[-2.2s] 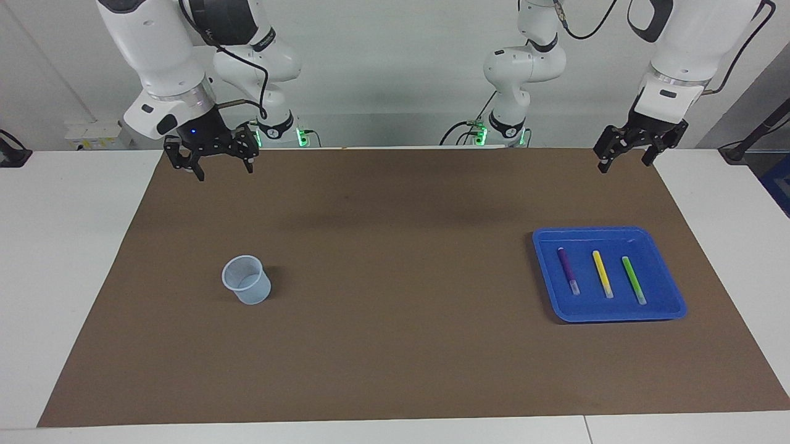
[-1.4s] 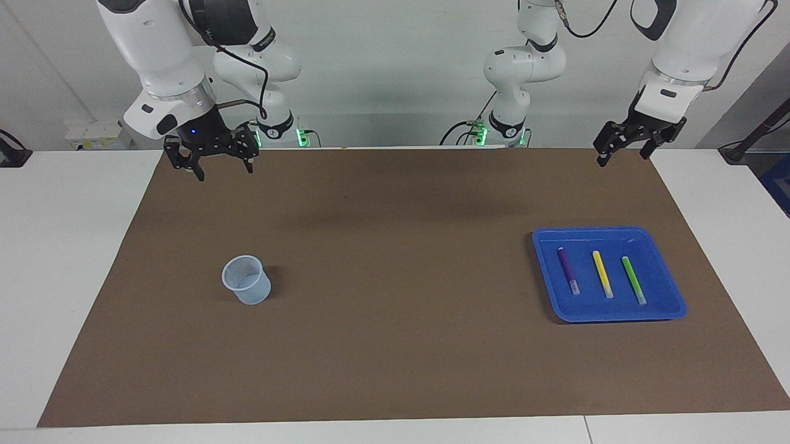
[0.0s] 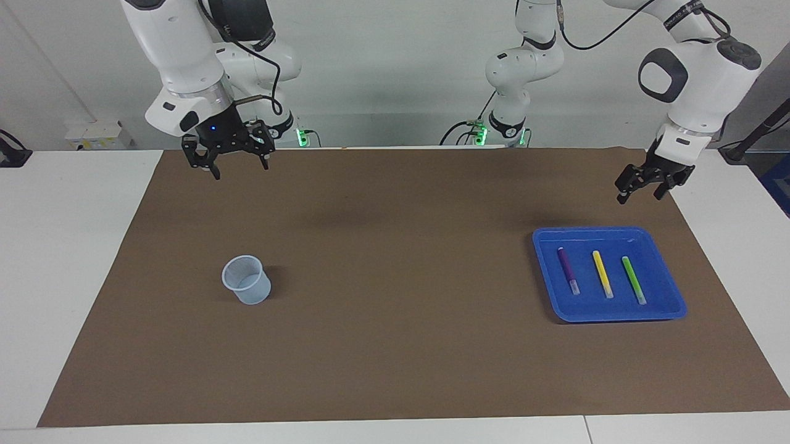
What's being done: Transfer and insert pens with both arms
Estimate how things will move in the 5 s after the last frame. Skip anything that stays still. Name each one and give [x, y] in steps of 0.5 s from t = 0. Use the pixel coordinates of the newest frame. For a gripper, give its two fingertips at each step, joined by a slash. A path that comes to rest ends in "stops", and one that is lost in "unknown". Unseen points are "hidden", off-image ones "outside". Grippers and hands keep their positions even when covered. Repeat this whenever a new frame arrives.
robot's left gripper: [631, 205]/[665, 201] [630, 231]/[664, 228] [629, 244]/[663, 241] [630, 249]/[665, 246] [626, 257]/[659, 254] [624, 269]/[655, 267] [625, 275]/[652, 273] [625, 279]/[649, 278] [623, 280]/[645, 279] [625, 282]/[639, 282] [630, 283]/[636, 282]
robot's right gripper: [226, 177]/[270, 168] [262, 178]/[305, 165] [302, 180]/[343, 169] [329, 185]/[367, 177] [342, 180]/[378, 174] [371, 169]/[406, 165] [383, 164]/[417, 161] [386, 167]/[419, 163] [391, 167]/[425, 162] stops

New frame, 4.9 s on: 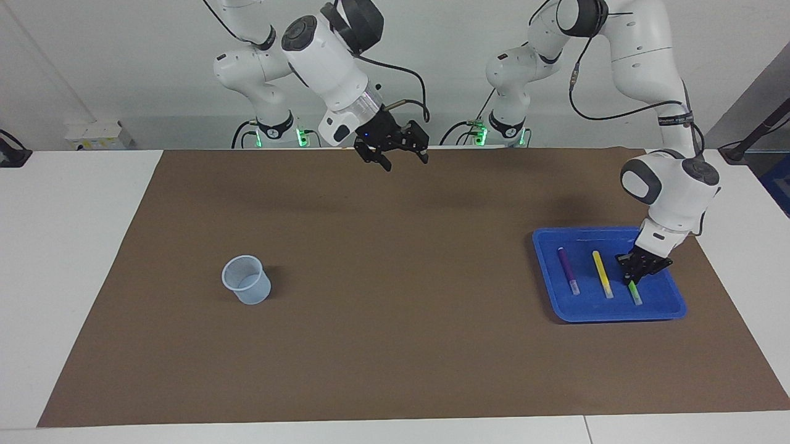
green pen: [630, 280] [643, 276] [648, 258] [617, 231] [589, 207] [548, 194] [501, 187] [472, 184] [458, 183] stops
robot's left gripper: [629, 283]/[635, 283] [641, 279]/[647, 279] [652, 261]/[658, 261] [616, 239]/[620, 236] [587, 209]/[588, 205] [531, 194]/[531, 189] [505, 195]/[505, 190] [475, 191]/[475, 186] [459, 190]/[459, 185] stops
robot's right gripper: [392, 168]/[426, 161] [397, 167]/[431, 160] [400, 167]/[434, 160] [400, 167]/[434, 160] [400, 167]/[434, 160] [402, 165]/[436, 159] [415, 160]/[447, 153] [433, 159]/[464, 152] [435, 169]/[460, 163] [430, 176]/[453, 169] [434, 176]/[455, 170]

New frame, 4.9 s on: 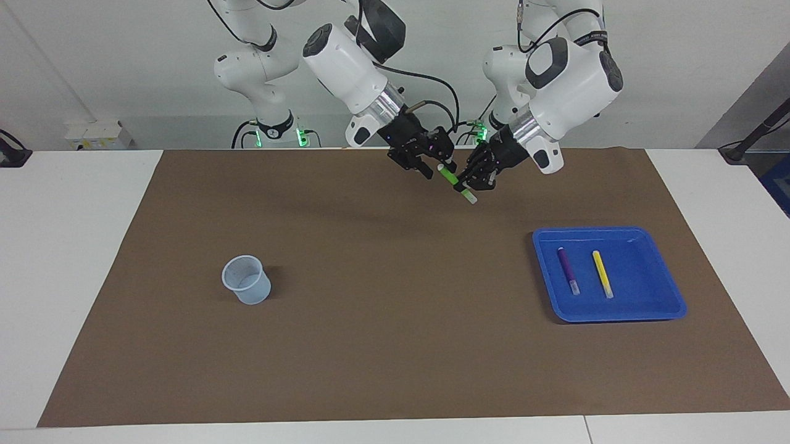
green pen: [458, 184] [458, 184] [458, 184] [459, 185] [437, 193] [382, 210] [316, 230] [267, 248] [252, 261] [245, 265] [244, 266]
robot's left gripper: [458, 190]/[458, 185] [458, 191]/[458, 185] [458, 191]/[458, 186] [464, 198]/[463, 178] [485, 204]/[486, 179] [516, 206]/[532, 187] [541, 207]/[561, 192] stops
robot's right gripper: [434, 176]/[455, 170] [440, 176]/[451, 173] [443, 176]/[449, 174] [443, 176]/[449, 174] [424, 186]/[431, 183] [379, 201]/[386, 197] [312, 222]/[319, 218] [260, 243]/[266, 238] [245, 255]/[250, 249] stops

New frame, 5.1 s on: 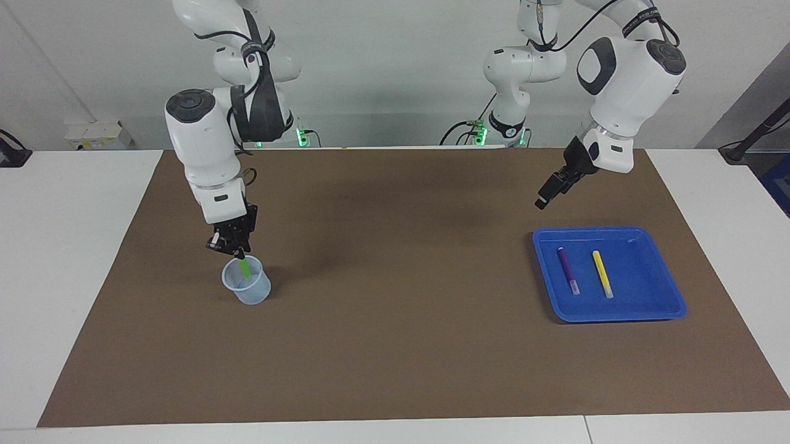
green pen: [244, 266] [246, 274] [241, 284] stops
robot's left gripper: [541, 207]/[561, 192] [562, 208]/[588, 198] [586, 233]/[615, 225] [602, 249]/[633, 244] [607, 263]/[639, 259] [605, 275]/[636, 273] [601, 278]/[627, 276] [598, 277]/[618, 275] [596, 277]/[612, 276] [599, 277]/[604, 277] [610, 273]/[615, 273]
robot's right gripper: [241, 258]/[246, 252] [243, 266]/[247, 261] [232, 273]/[253, 250] [237, 266]/[264, 240] [288, 226]/[319, 203] [314, 212]/[349, 192] [356, 186]/[393, 170] [381, 173]/[418, 161] [386, 170]/[423, 159] stops

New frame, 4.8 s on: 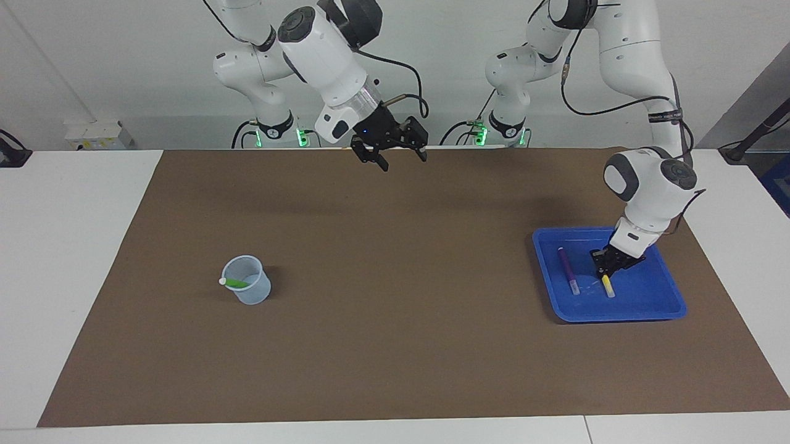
yellow pen: [604, 274] [622, 267] [612, 258] [585, 240] [541, 213] [494, 206] [457, 198] [439, 192] stops
robot's left gripper: [603, 276]/[608, 276] [620, 268]/[625, 268] [614, 265]/[620, 264] [586, 243]/[589, 241] [541, 219]/[542, 214] [483, 212]/[483, 206] [455, 206]/[455, 201] [439, 199]/[439, 193] stops
robot's right gripper: [389, 168]/[424, 159] [389, 168]/[424, 159] [388, 169]/[424, 160] [388, 169]/[424, 160] [388, 170]/[423, 161] [391, 168]/[426, 159] [399, 169]/[433, 160] [411, 178]/[443, 169] [416, 181]/[441, 175] [420, 187]/[439, 182] [423, 187]/[437, 184]

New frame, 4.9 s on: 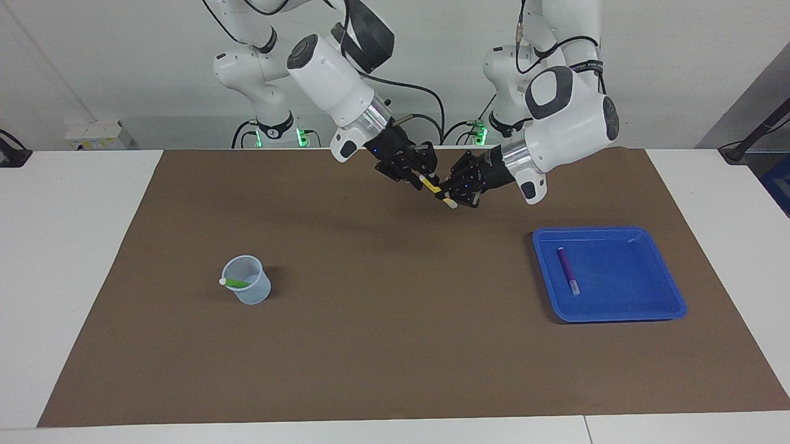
yellow pen: [438, 191] [438, 191] [439, 190] [442, 191] [441, 194] [400, 204] [317, 230] [265, 249] [245, 261] [242, 267] [247, 273]
robot's left gripper: [439, 198]/[439, 192] [439, 198]/[439, 192] [440, 198]/[440, 192] [443, 201]/[443, 190] [469, 210]/[468, 179] [481, 208]/[489, 182] [500, 209]/[513, 187] [531, 215]/[551, 200] [556, 233]/[586, 227] [567, 266]/[601, 264] [569, 286]/[602, 286]
robot's right gripper: [422, 187]/[438, 184] [424, 187]/[436, 184] [428, 187]/[435, 185] [429, 186]/[436, 184] [427, 187]/[434, 185] [389, 203]/[397, 200] [308, 226]/[315, 221] [263, 244]/[269, 238] [232, 261]/[238, 255] [236, 268]/[242, 261] [231, 270]/[259, 244]

